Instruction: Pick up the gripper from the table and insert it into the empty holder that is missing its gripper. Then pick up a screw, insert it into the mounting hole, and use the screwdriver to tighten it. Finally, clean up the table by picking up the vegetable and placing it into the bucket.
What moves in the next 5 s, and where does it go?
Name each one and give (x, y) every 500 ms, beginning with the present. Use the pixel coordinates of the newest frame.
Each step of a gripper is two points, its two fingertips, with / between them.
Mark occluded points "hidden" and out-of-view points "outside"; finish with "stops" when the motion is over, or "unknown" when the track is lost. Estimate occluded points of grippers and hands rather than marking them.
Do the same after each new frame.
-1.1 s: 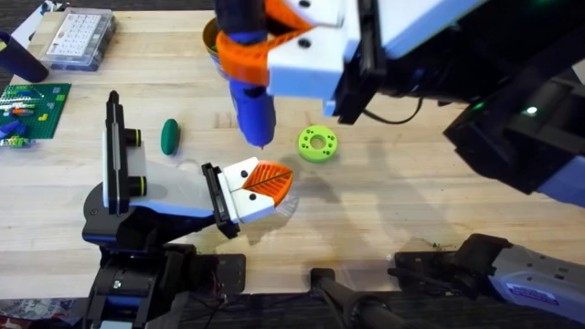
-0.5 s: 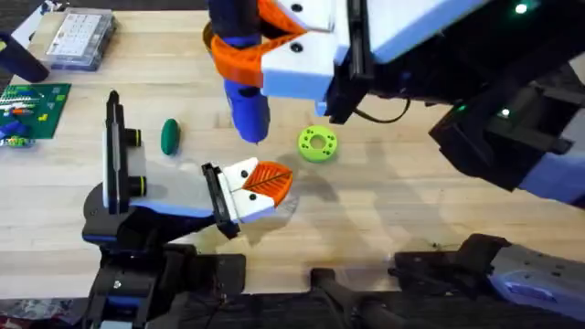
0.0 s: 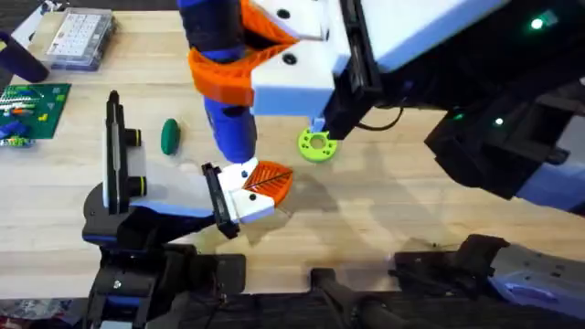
blue electric screwdriver: (219, 66) (217, 73) (208, 82) (207, 88) (205, 84) (207, 85) (210, 87) (212, 89) (206, 88) (199, 87) hidden
right gripper: (191, 57)/(209, 15) (191, 75)/(208, 31) (186, 89)/(201, 49) (184, 94)/(198, 56) (182, 89)/(196, 51) (184, 88)/(198, 51) (187, 89)/(200, 52) (189, 90)/(203, 54) (182, 90)/(195, 54) (175, 90)/(187, 55) (211, 80)/(218, 52)

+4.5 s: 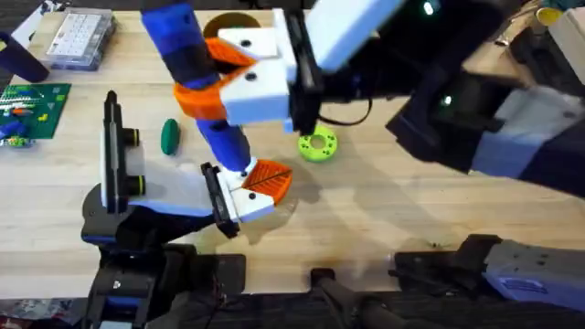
blue electric screwdriver: (199, 87) hidden hidden hidden hidden (341, 51) (338, 46) stops
right gripper: (175, 90)/(187, 55) (211, 80)/(218, 52) (246, 71)/(250, 49) (282, 62)/(281, 46) (308, 62)/(307, 44) (329, 60)/(327, 42) (326, 56)/(323, 37) (324, 56)/(323, 37) (324, 56)/(323, 37) (326, 62)/(324, 34) (333, 73)/(331, 34)

